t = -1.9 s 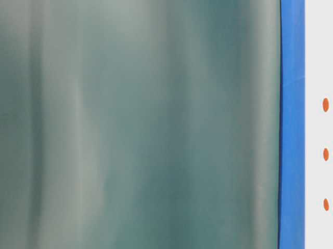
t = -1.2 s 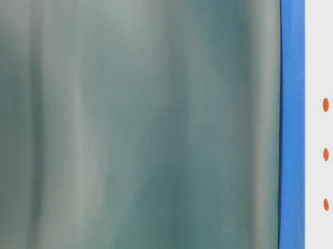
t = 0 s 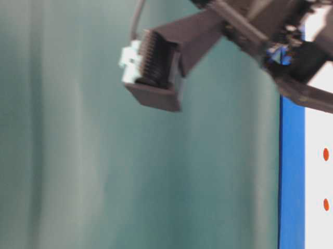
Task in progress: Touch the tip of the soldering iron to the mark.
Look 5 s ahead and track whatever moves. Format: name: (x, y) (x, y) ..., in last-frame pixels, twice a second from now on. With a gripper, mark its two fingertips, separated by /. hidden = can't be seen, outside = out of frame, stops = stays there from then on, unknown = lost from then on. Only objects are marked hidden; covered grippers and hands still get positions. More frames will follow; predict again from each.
red soldering iron: hidden hidden hidden hidden (274, 121) (265, 119) (242, 124) (225, 126) (219, 124) (234, 112) (239, 103)
black robot gripper: outside outside outside outside (294, 93)/(288, 98) (284, 91)/(278, 98) (255, 108)/(251, 111) (235, 114)/(232, 115) (229, 114)/(225, 113) (242, 101)/(239, 101) (247, 92)/(244, 92)

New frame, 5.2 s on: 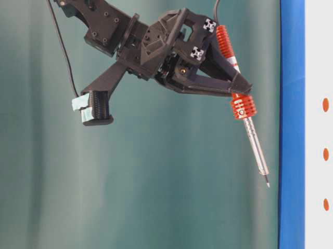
red soldering iron: (241, 100) (280, 113) (298, 118) (300, 118) (300, 118) (300, 118) (292, 114) (228, 105) (204, 99) (203, 74) (211, 61)
black robot gripper: (249, 89)/(246, 89) (288, 101)/(285, 101) (306, 106)/(303, 106) (310, 106)/(306, 105) (310, 106)/(306, 105) (310, 106)/(306, 105) (301, 103)/(298, 102) (237, 94)/(234, 93) (214, 88)/(210, 87) (213, 63)/(209, 63) (220, 49)/(216, 49)

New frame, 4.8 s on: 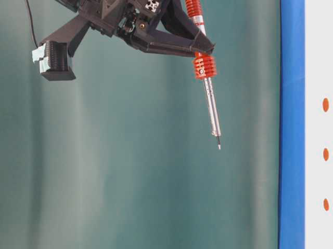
red soldering iron: (203, 60) (223, 61) (274, 69) (297, 71) (298, 71) (298, 71) (280, 72) (257, 73) (205, 76) (202, 35) (228, 23)
black robot gripper: (213, 48)/(209, 49) (231, 50)/(227, 50) (282, 56)/(279, 56) (306, 58)/(303, 58) (306, 58)/(303, 58) (306, 58)/(303, 58) (289, 59)/(285, 59) (266, 61)/(263, 61) (215, 65)/(211, 65) (212, 22)/(208, 23) (237, 9)/(233, 11)

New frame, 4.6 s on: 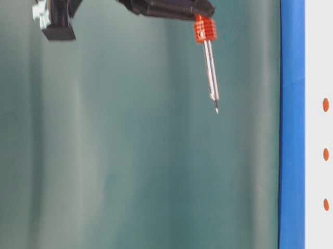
red soldering iron: (203, 24) (234, 23) (264, 22) (295, 21) (296, 21) (297, 21) (297, 21) (292, 21) (271, 22) (246, 16) (221, 9)
black robot gripper: (213, 10)/(209, 11) (243, 9)/(240, 10) (274, 8)/(270, 9) (304, 7)/(301, 8) (305, 6)/(302, 8) (306, 6)/(303, 8) (306, 6)/(303, 8) (302, 7)/(298, 9) (285, 10)/(282, 11) outside outside

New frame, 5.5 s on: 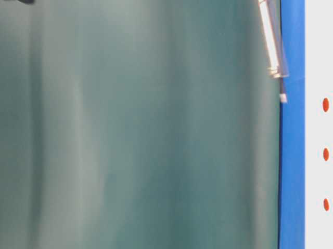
red soldering iron: (263, 1) (276, 2) hidden hidden hidden hidden hidden hidden hidden hidden hidden
black robot gripper: outside outside outside outside outside outside outside outside outside (326, 103)/(281, 109) (270, 130)/(266, 131)

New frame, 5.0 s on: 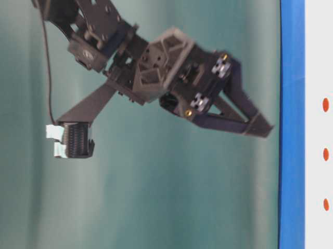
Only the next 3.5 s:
black robot gripper: (270, 130)/(266, 131) (204, 85)/(192, 83) outside outside outside outside outside outside

